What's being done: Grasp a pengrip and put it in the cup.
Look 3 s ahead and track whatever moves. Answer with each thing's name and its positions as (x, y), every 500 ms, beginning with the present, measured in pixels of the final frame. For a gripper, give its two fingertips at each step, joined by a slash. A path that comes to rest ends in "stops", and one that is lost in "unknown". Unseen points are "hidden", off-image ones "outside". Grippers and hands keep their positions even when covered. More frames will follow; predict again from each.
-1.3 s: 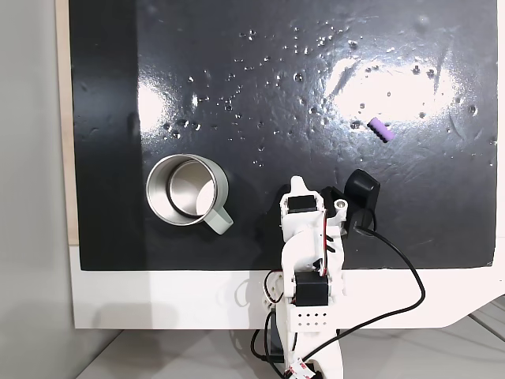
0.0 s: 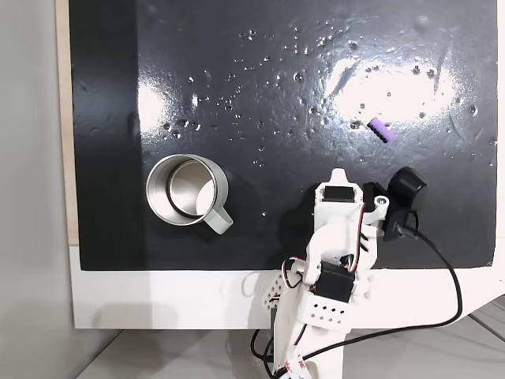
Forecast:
purple pen grip: (381, 130) (381, 130) (381, 130) (381, 130) (381, 130) (377, 141) hidden
gripper: (347, 172)/(347, 172) (365, 145)/(366, 143) (382, 137)/(390, 120) (390, 138)/(402, 115) (383, 140)/(391, 120) (381, 144)/(382, 143) (279, 136)/(279, 135)

